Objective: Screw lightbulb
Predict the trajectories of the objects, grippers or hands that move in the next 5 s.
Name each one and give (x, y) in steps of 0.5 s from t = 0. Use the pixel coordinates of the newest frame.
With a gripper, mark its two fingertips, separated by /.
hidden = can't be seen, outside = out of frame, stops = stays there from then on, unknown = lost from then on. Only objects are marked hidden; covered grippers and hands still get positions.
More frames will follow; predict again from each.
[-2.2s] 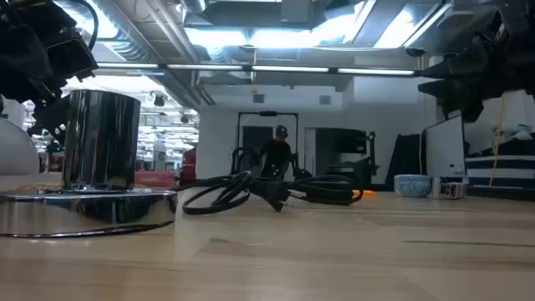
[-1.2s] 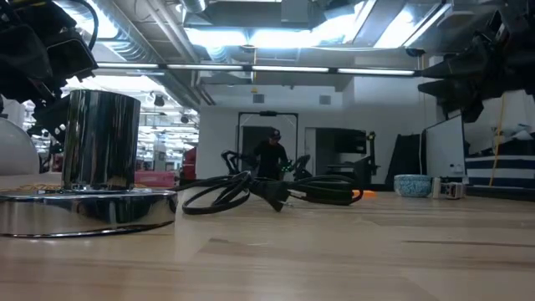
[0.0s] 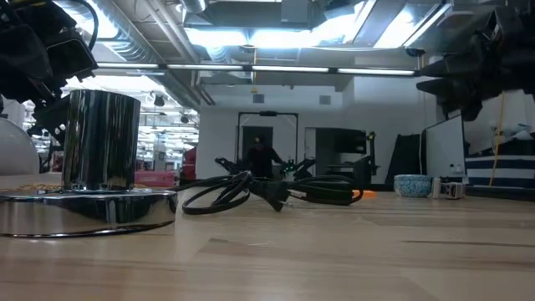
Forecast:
chrome lamp base: (92, 171) (92, 171) (92, 171) (92, 171) (92, 171) (92, 171) (92, 171) (92, 171) (94, 170) (95, 170) (136, 171)
black power cord with plug: (269, 192) (269, 192) (269, 192) (269, 192) (269, 192) (269, 192) (269, 192) (270, 192) (273, 192) (276, 192) (335, 193)
robot's right gripper: (422, 60)/(419, 74) (422, 53)/(419, 68) (413, 23)/(404, 51) (369, 19)/(361, 38) (312, 56)/(307, 68) (265, 42)/(257, 69) outside/(169, 30) (108, 36)/(132, 71) (115, 50)/(139, 78) (112, 83)/(140, 105) (144, 109)/(169, 111)

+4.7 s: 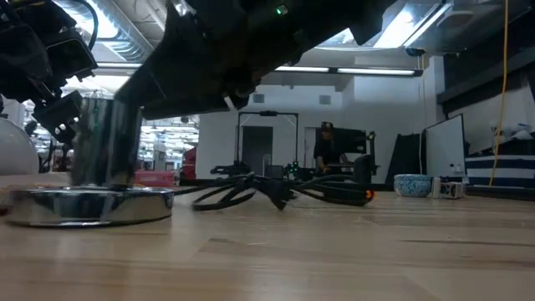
chrome lamp base: (96, 170) (163, 171) (194, 172) (198, 172) (198, 172) (198, 172) (246, 173) (283, 174) (281, 174) (279, 174) (276, 174)
black power cord with plug: (278, 191) (389, 195) (420, 197) (414, 196) (414, 196) (414, 196) (433, 196) (466, 204) (464, 205) (459, 205) (454, 205)
white lightbulb: (10, 154) (2, 159) stops
robot's right gripper: (125, 97)/(152, 109) (166, 119)/(187, 113) (187, 112)/(202, 101) (182, 70)/(197, 66) (195, 79)/(195, 80) (204, 133)/(203, 126) (257, 155)/(252, 150) (291, 159)/(287, 156) (283, 159)/(279, 155) (279, 158)/(273, 149) (268, 91)/(266, 91)

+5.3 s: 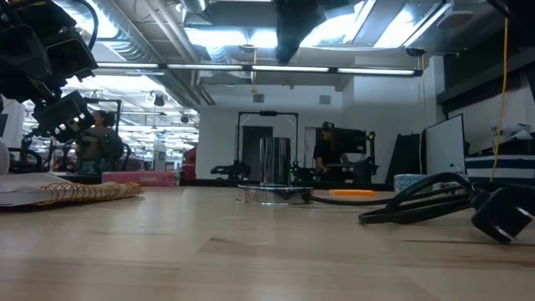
robot's left gripper: (75, 115)/(49, 81) (75, 115)/(48, 81) (76, 115)/(47, 81) (78, 113)/(45, 83) (78, 113)/(45, 83) (78, 113)/(45, 83) (82, 115)/(50, 85) (141, 112)/(136, 94) (146, 99)/(144, 74) (154, 58)/(148, 27) (156, 43)/(150, 8)
robot's right gripper: (285, 49)/(284, 46) outside outside outside (407, 26)/(415, 31) (430, 41)/(417, 64) (421, 55)/(407, 74) (411, 42)/(396, 63) stops

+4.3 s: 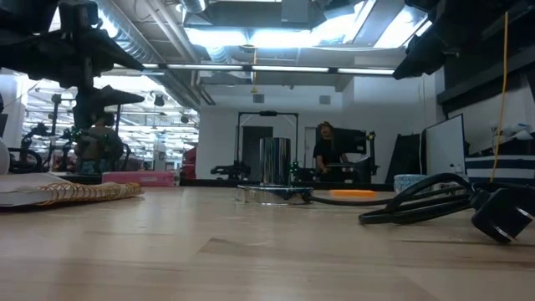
spiral notebook: (59, 191) (59, 191) (59, 191) (63, 190) (85, 188) (106, 186) (120, 185) stops
robot's left gripper: (145, 97)/(145, 69) (156, 43)/(148, 10) (142, 73)/(144, 37) (82, 170)/(96, 147) (102, 191)/(120, 176) (138, 182)/(157, 176) (132, 176)/(152, 172) (196, 119)/(205, 102) (182, 36)/(178, 4) (164, 27)/outside outside

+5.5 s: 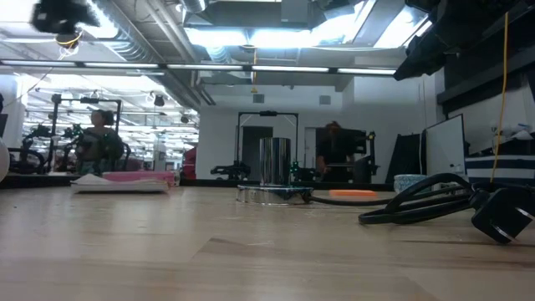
spiral notebook: (120, 185) (120, 185) (120, 185) (120, 185) (120, 185) (120, 185) (120, 185) (120, 185) (120, 185) (132, 184) (136, 182)
succulent in patterned pot: hidden hidden hidden hidden hidden hidden (4, 130) (36, 136) (90, 145) (129, 151) (146, 151)
robot's left gripper: (97, 33)/(109, 6) outside outside outside outside outside outside outside/(42, 127) (80, 138)/(111, 139) (121, 142)/(146, 144) (140, 143)/(162, 146)
robot's right gripper: (412, 43)/(397, 64) (412, 43)/(397, 64) (421, 66)/(405, 83) (415, 63)/(400, 80) stops

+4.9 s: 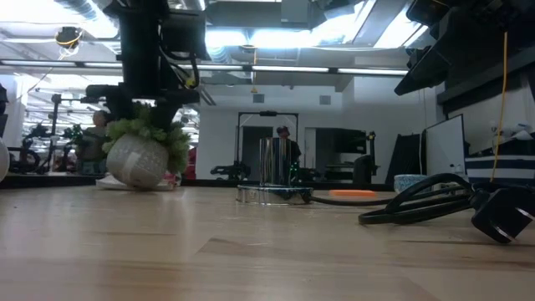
succulent in patterned pot: (145, 150) (147, 151) (148, 151) (150, 151) (162, 152) (188, 150) (208, 142) (213, 155) (216, 161) stops
robot's left gripper: (138, 143)/(160, 145) (137, 144)/(159, 146) (139, 143)/(162, 145) (142, 142)/(163, 144) (155, 143)/(169, 143) (190, 137)/(192, 137) (204, 128)/(207, 128) (210, 158)/(212, 157) (212, 159)/(220, 159) (216, 156)/(228, 154) (211, 137)/(222, 135)

